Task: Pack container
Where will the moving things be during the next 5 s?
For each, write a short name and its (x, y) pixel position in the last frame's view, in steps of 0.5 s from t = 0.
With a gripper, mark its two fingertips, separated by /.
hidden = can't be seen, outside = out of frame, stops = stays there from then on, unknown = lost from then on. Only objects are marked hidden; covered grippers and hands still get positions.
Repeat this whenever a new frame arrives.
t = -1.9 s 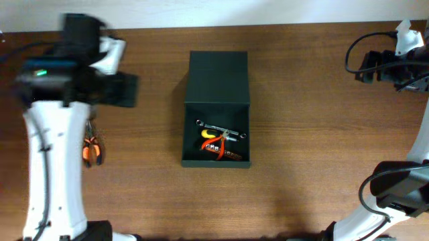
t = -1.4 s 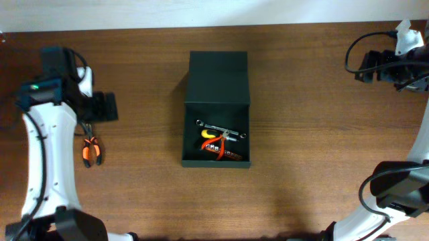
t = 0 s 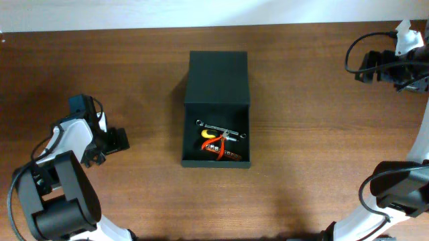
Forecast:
orange and black needle-nose pliers: (91, 144) (91, 144) (91, 144) (91, 144) (91, 144) (90, 145) (89, 146) (108, 137) (179, 97) (218, 124) (217, 135)
robot's left gripper: (95, 157)/(125, 147) (98, 152)/(127, 142) (97, 153)/(126, 143) (93, 155)/(122, 142) (88, 158)/(116, 144) (93, 155)/(105, 149) (96, 154)/(98, 153) (106, 149)/(109, 148) (182, 110)/(184, 113) (207, 132)/(208, 134) (201, 133)/(211, 156)

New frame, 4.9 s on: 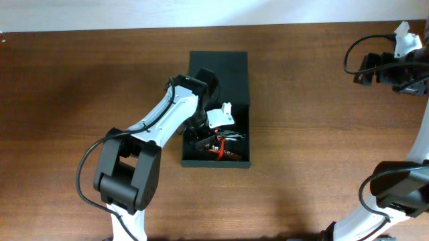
dark green box with hinged lid: (217, 110) (217, 110) (217, 110) (217, 110) (217, 110) (218, 110) (218, 110) (218, 110) (217, 101) (216, 93) (218, 100)
robot's left gripper: (204, 137)/(210, 150) (197, 104)/(214, 129) (176, 89)/(178, 91) (183, 102)/(183, 102) (186, 112)/(186, 112) (188, 95)/(188, 95) (190, 87)/(190, 87) (190, 87)/(190, 87) (192, 87)/(192, 87) (192, 64)/(192, 64) (193, 73)/(193, 73)
robot's right gripper: (355, 80)/(390, 87) (355, 78)/(378, 84) (332, 80)/(332, 80) (288, 97)/(288, 97) (268, 102)/(268, 102) (259, 101)/(260, 101) (254, 96)/(255, 97) (250, 95)/(251, 96) (244, 90)/(245, 91) (242, 87)/(243, 88) (249, 75)/(250, 76)

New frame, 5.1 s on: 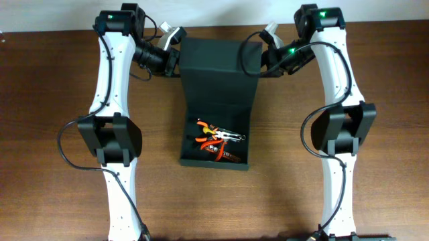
dark green box with hinged lid: (219, 102) (219, 106) (227, 123) (228, 126) (228, 126) (227, 126) (217, 125) (214, 125) stops
robot's left gripper: (193, 74)/(193, 74) (189, 71)/(189, 71) (200, 94)/(200, 94) (179, 86)/(179, 86) (171, 86)/(171, 86) (149, 76)/(149, 76) (149, 76)/(149, 76) (149, 76)/(149, 76) (128, 73)/(128, 73) (129, 70)/(129, 70) (168, 92)/(168, 92)
robot's right gripper: (250, 75)/(250, 75) (254, 67)/(255, 67) (256, 94)/(257, 94) (296, 94)/(296, 94) (301, 114)/(301, 114) (276, 125)/(276, 125) (258, 109)/(260, 109) (248, 102)/(248, 102) (263, 87)/(263, 87) (259, 97)/(259, 97) (241, 110)/(241, 110)

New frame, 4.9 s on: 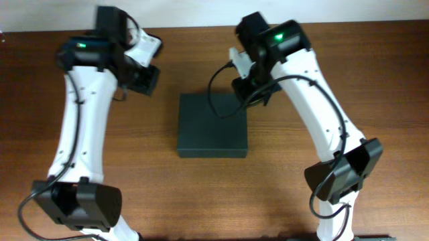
robot's left gripper: (155, 84)/(155, 84) (180, 93)/(180, 93) (187, 105)/(187, 105) (192, 114)/(192, 114) (162, 97)/(185, 110) (109, 84)/(147, 96) (101, 116)/(143, 128) (105, 136)/(146, 145) stops
robot's right gripper: (245, 105)/(245, 105) (243, 126)/(243, 126) (243, 131)/(243, 131) (243, 131)/(243, 131) (242, 94)/(260, 87) (304, 65)/(340, 63) (319, 80)/(364, 76) (309, 155)/(348, 153) (310, 155)/(349, 154) (318, 155)/(358, 155) (318, 142)/(355, 142)

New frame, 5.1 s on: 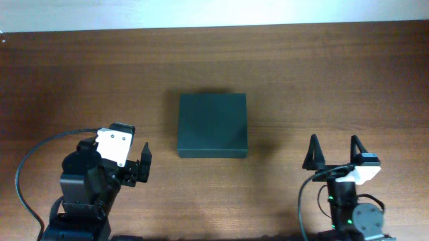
robot's left gripper: (105, 136)/(146, 144) (105, 136)/(146, 145) (105, 136)/(146, 145) (105, 136)/(146, 145) (106, 154)/(148, 163) (111, 137)/(153, 144) (126, 148)/(161, 152) stops
robot's right gripper: (315, 136)/(351, 136) (307, 143)/(341, 144) stops

